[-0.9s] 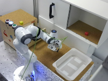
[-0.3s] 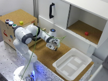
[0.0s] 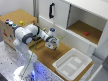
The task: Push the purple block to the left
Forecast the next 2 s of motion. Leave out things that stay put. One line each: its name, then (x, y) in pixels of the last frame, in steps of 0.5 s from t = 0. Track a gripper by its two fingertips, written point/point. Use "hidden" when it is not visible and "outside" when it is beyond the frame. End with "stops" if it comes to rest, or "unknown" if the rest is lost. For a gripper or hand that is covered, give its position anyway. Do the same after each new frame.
gripper: (53, 45)/(53, 45) (54, 42)/(53, 42) (54, 40)/(53, 40) (56, 42)/(51, 38) (56, 42)/(51, 38)

